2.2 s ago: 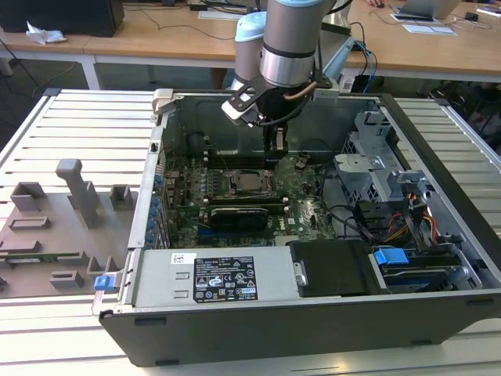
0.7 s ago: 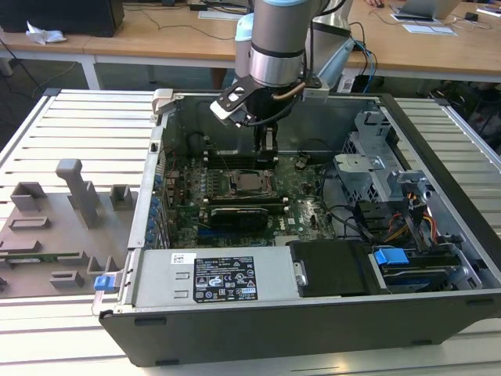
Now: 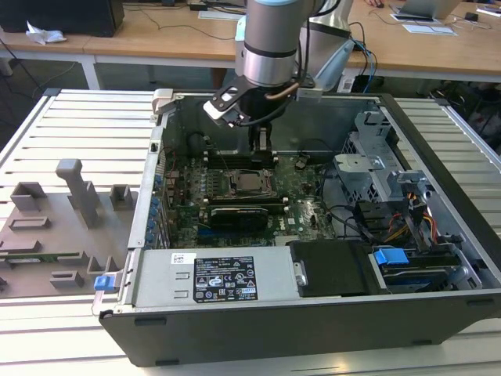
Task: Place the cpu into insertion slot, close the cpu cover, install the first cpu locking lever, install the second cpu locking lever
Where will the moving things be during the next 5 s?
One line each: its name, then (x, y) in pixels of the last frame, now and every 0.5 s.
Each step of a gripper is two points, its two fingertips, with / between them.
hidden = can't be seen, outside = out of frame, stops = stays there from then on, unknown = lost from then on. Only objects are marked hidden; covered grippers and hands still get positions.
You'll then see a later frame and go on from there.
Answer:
metal cpu locking lever: (262, 178) (261, 178) (259, 179) (258, 179) (256, 180) (255, 180) (253, 181) (252, 182) (251, 183) stops
gripper: (254, 169)/(254, 169) (251, 169)/(251, 169) (249, 169)/(249, 169) (245, 169)/(245, 169) (243, 169)/(243, 169) (240, 169)/(240, 169) (237, 169)/(237, 169) (235, 169)/(235, 169) (231, 169)/(231, 169) (229, 170)/(229, 170) (227, 170)/(227, 170)

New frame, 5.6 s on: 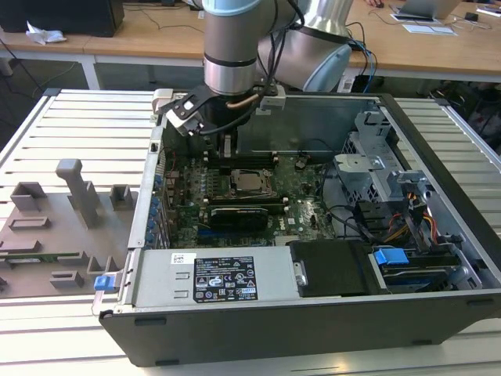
gripper: (229, 176)/(229, 176) (232, 181)/(232, 180) (231, 182)/(231, 182) (237, 182)/(237, 182) (246, 183)/(246, 182) (252, 180)/(252, 180) (253, 170)/(253, 170) (254, 164)/(254, 164) (254, 164)/(254, 163) (254, 160)/(254, 160) (255, 156)/(254, 156)

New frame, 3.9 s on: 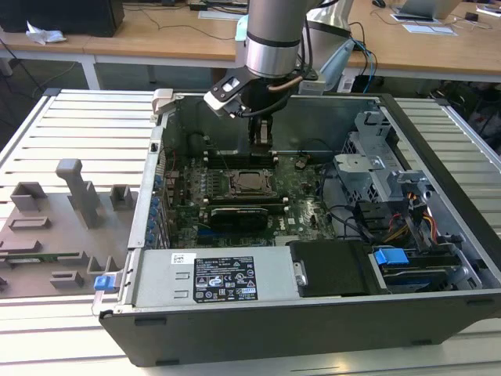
gripper: (254, 164)/(254, 164) (254, 161)/(254, 160) (254, 157)/(254, 157) (255, 153)/(255, 153) stops

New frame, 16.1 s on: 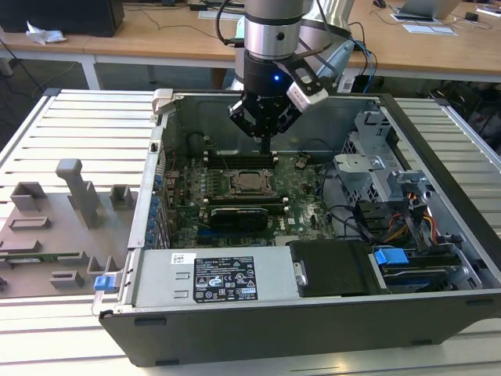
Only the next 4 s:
gripper: (264, 153)/(263, 153) (264, 153)/(263, 153) (264, 153)/(263, 153) (264, 153)/(263, 153) (260, 153)/(260, 153) (259, 154)/(259, 154) (256, 154)/(256, 154) (252, 154)/(252, 154) (249, 154)/(249, 154)

